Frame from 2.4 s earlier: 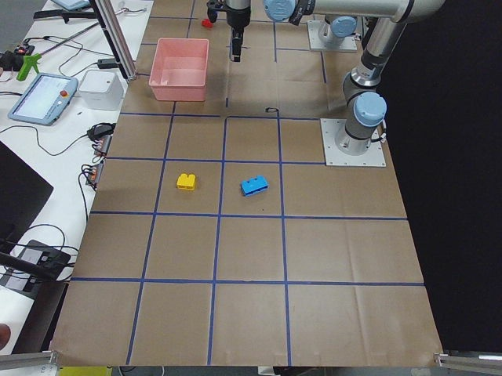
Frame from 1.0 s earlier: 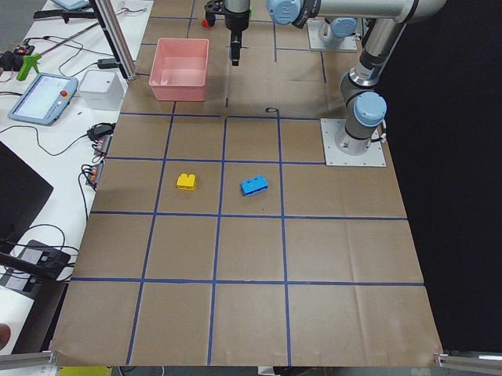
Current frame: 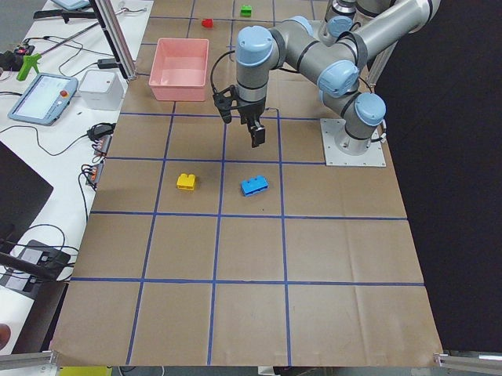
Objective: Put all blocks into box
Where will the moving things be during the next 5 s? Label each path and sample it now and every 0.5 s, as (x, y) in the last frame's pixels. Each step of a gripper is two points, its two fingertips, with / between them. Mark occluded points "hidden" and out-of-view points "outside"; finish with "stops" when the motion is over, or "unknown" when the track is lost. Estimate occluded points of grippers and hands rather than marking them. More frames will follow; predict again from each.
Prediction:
blue block: (254, 186) (254, 186) (254, 186) (254, 186) (254, 186) (254, 186) (252, 184) (244, 179) (236, 173) (221, 158) (199, 132)
robot's left gripper: (255, 147)/(245, 126) (262, 157)/(249, 138) (255, 180)/(243, 162) (254, 189)/(243, 171) (254, 194)/(244, 177) (253, 197)/(244, 180) (252, 195)/(246, 184) (252, 195)/(246, 184) (240, 190)/(234, 177) (215, 171)/(211, 157) (189, 144)/(189, 131)
robot's right gripper: outside outside outside outside (247, 6)/outside (245, 11)/(247, 3) (245, 14)/(247, 7) (245, 14)/(247, 8) outside outside (184, 26)/(179, 20)

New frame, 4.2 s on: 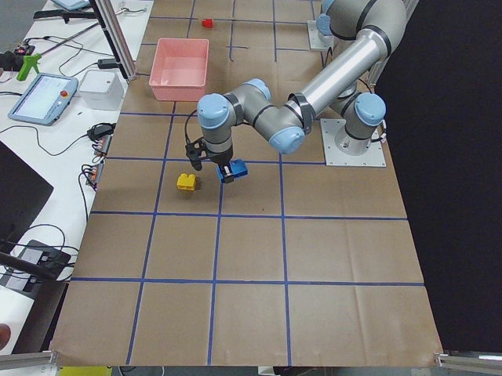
blue block: (232, 171) (210, 145) (188, 119) (166, 94) (165, 90) (165, 87) stops
robot's left gripper: (228, 182)/(222, 169) (204, 159)/(201, 145) (173, 130)/(174, 118) (158, 101)/(159, 89) (172, 71)/(172, 61) (168, 74)/(169, 64) (166, 68)/(167, 54) (174, 67)/(173, 52) (178, 115)/(180, 97) (179, 166)/(182, 145) (172, 188)/(175, 167)
robot's right gripper: outside (199, 7)/(195, 1) (179, 39)/(174, 33) (181, 34)/(174, 26) (200, 4)/outside outside (215, 17)/(217, 7) (210, 27)/(212, 18) (209, 30)/(211, 21) (209, 30)/(210, 23) (207, 24)/(208, 20)

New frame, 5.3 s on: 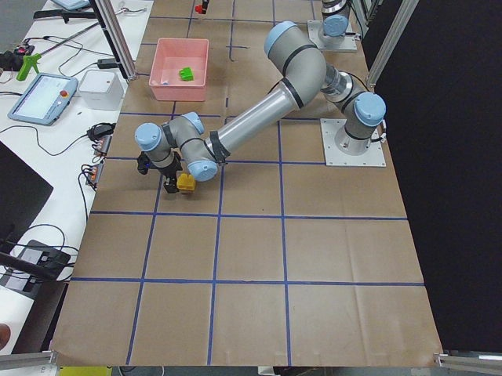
yellow block: (186, 182) (186, 182) (185, 181) (183, 181) (175, 162) (174, 123) (173, 82) (175, 67) (179, 75) (182, 81) (182, 81)
red block: (200, 9) (193, 13) (188, 29) (185, 50) (186, 68) hidden hidden hidden hidden hidden hidden
robot's left gripper: (177, 191)/(180, 171) (183, 193)/(188, 174) (186, 190)/(190, 173) (183, 187)/(187, 175) (174, 170)/(178, 157) (165, 120)/(168, 108) (172, 76)/(174, 66) (174, 76)/(176, 67) (172, 74)/(176, 62) (182, 61)/(185, 48) (195, 54)/(201, 40)
robot's right gripper: (204, 16)/(205, 12) (198, 11)/(198, 7) (190, 45)/(191, 41) (190, 58)/(191, 54) (186, 52)/(187, 46) (194, 30)/(196, 21) (221, 4)/outside outside outside stops

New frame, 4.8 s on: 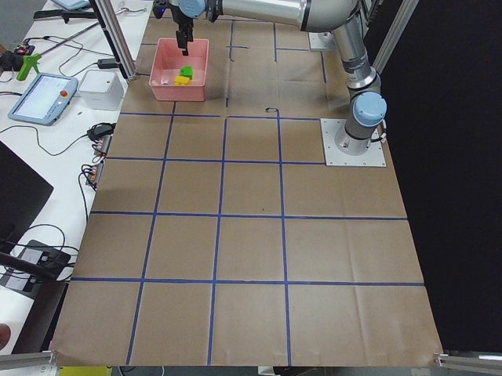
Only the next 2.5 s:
robot's left gripper: (187, 56)/(191, 43) (212, 56)/(217, 42) (235, 62)/(240, 47) (241, 63)/(245, 48) stops

